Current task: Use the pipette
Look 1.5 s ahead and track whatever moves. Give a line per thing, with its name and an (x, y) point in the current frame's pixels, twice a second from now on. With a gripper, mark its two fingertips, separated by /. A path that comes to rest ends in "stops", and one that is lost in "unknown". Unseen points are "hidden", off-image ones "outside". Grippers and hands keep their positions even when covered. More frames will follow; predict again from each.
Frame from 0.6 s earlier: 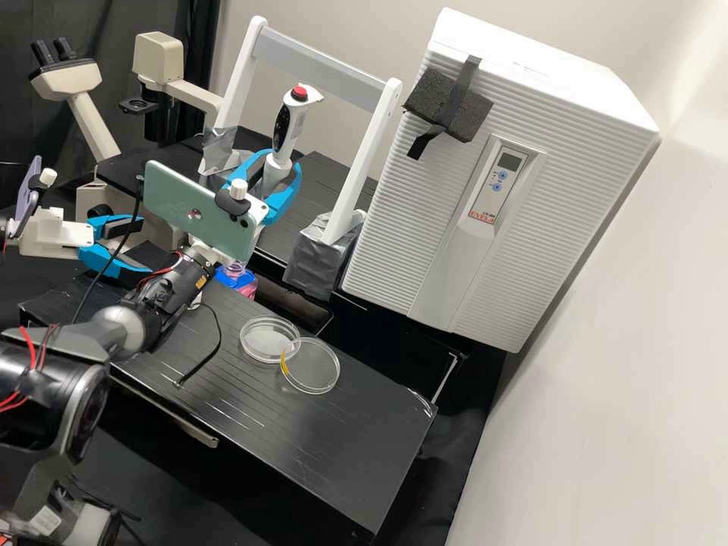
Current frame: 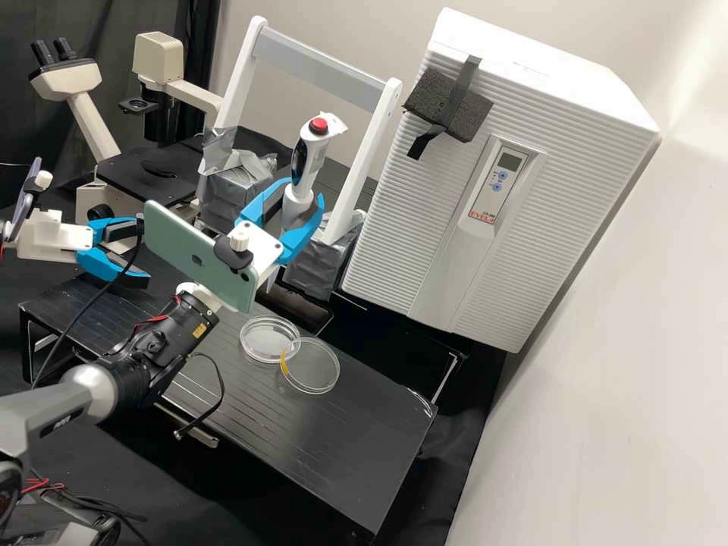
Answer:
white pipette with red button: (299, 193) (299, 220) (299, 222) (301, 226)
robot's right gripper: (314, 202)/(296, 189) (313, 233)/(295, 220) (315, 236)/(297, 223) (316, 238)/(298, 225)

